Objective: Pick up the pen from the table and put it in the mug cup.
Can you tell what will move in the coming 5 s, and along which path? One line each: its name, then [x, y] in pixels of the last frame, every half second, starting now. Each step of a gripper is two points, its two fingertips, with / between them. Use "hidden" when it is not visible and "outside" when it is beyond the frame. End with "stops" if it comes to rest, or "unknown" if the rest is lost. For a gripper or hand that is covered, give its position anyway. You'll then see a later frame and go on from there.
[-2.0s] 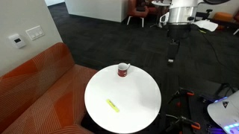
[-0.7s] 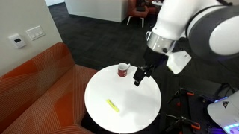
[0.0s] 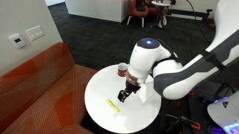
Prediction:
yellow highlighter pen: [113, 105] [113, 105] [113, 105] [113, 105] [113, 105] [113, 105] [113, 106] [114, 106] [117, 105] [125, 100] [133, 88]
gripper: [133, 92]/[122, 100] [132, 93]/[122, 101] [132, 94]/[122, 103] [126, 98]/[117, 107] [120, 98]/[111, 107] [115, 99]/[105, 106] [112, 101]/[105, 106] [110, 103]/[108, 105] [113, 104]/[111, 106] [122, 97]/[120, 99] [130, 85]/[129, 87]

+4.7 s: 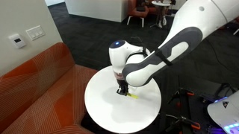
yellow highlighter pen: [130, 95] [135, 81] [132, 78] [128, 77] hidden hidden hidden hidden hidden hidden hidden
gripper: [126, 92]/[125, 94] [132, 79]/[130, 81] [130, 73]/[128, 75] [128, 73]/[126, 74] [124, 69]/[122, 70] [126, 63]/[124, 63] [132, 53]/[130, 52] [133, 47]/[131, 46] [129, 50]/[127, 49] [128, 54]/[126, 53] [127, 58]/[125, 57]

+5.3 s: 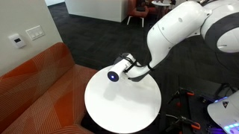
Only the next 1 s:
gripper: [127, 60]/[124, 59] [127, 58]/[119, 55] [126, 48]/[116, 43]

